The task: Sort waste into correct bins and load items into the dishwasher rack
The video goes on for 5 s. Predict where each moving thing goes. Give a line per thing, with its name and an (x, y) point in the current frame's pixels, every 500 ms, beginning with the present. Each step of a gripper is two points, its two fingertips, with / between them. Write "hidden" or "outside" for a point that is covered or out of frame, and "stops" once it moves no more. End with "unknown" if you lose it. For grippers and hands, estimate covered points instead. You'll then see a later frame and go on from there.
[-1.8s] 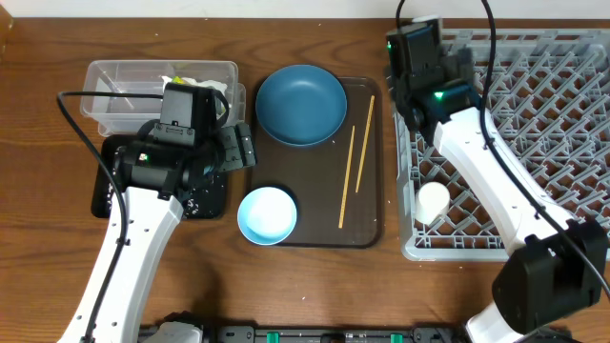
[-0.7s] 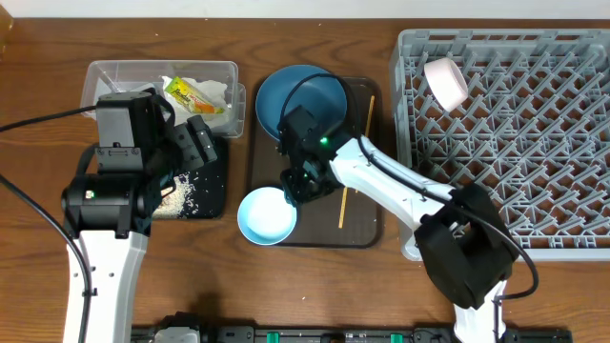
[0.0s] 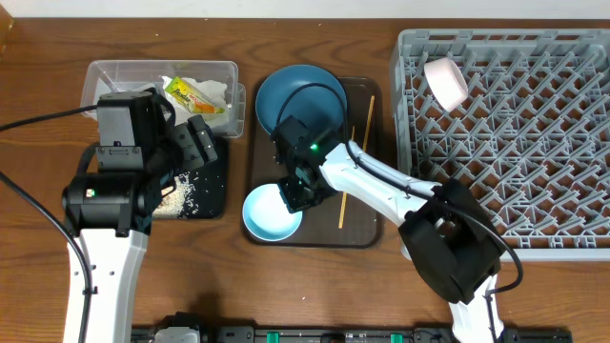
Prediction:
light blue bowl: (273, 212) (335, 146) (411, 134) (488, 122) (493, 122) hidden (466, 165) stops
dark blue plate: (301, 105) (301, 105) (301, 105) (301, 105) (301, 105) (301, 105) (301, 105) (304, 107) (310, 110) (358, 83) (513, 30)
robot's right gripper: (298, 204)/(298, 204) (372, 138)/(372, 138) (518, 106)/(518, 106) (512, 108)/(512, 108) (495, 118)/(495, 118) (447, 147)/(487, 124) (382, 77)/(433, 68) (339, 110)/(367, 110) (348, 126)/(349, 126) (402, 72)/(402, 72) outside

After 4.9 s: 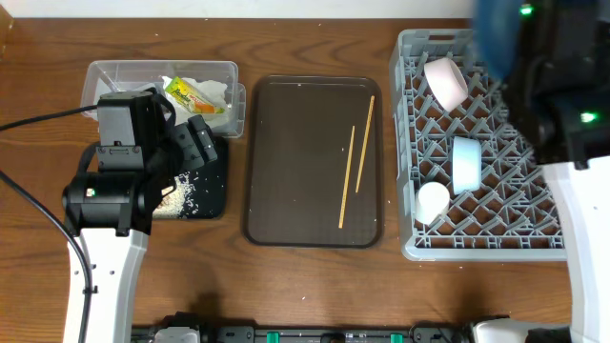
dark blue plate: (507, 24) (536, 55) (565, 87) (561, 93) hidden (554, 90) (554, 90) hidden hidden (554, 90) (554, 90)
robot's right gripper: outside outside outside outside (578, 55)/(587, 48) (551, 69)/(594, 53) (534, 45)/(597, 30) (500, 26)/(561, 21) (362, 67)/(393, 63) (339, 135)/(358, 134) (342, 158)/(348, 158)

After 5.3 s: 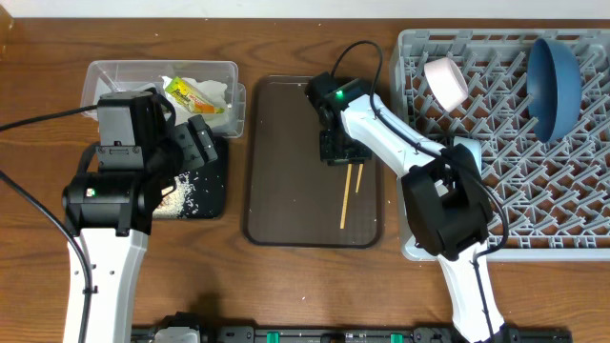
wooden chopstick: (348, 177) (348, 177) (345, 178) (372, 142) (415, 89) (412, 93) (415, 103) stops
wooden chopstick: (365, 144) (365, 144) (365, 144) (365, 144) (365, 144) (365, 144) (365, 144) (365, 144) (365, 144) (360, 134) (394, 106)
robot's right gripper: (341, 162)/(353, 161) (344, 165)/(354, 165) (344, 164)/(344, 164) (345, 133)/(345, 133) (432, 69)/(432, 69) (408, 85)/(435, 83) (361, 93)/(383, 90) (355, 133)/(371, 132) (360, 149)/(371, 149) (361, 148)/(361, 148) (437, 53)/(437, 53)

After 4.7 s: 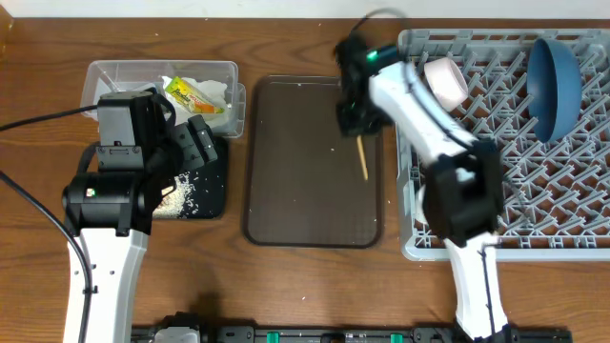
wooden chopstick: (357, 130) (418, 90) (430, 79) (418, 91) (416, 100) stops
robot's right gripper: (360, 130)/(360, 130) (461, 53)/(461, 53) (428, 86)/(428, 86) (408, 92)/(432, 90) (404, 81)/(443, 78) (433, 85)/(497, 75) (495, 93)/(576, 89) (458, 142)/(522, 134) (433, 191)/(486, 182) (431, 199)/(482, 191) (431, 199)/(482, 191)

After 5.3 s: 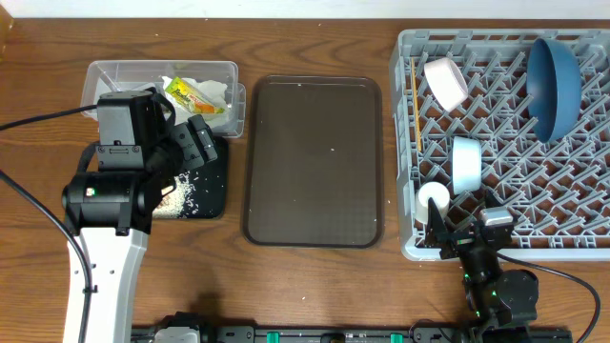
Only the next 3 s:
robot's left gripper: (161, 146)/(206, 131) (153, 135)/(201, 125) (166, 175)/(212, 173) (170, 192)/(215, 190) stops

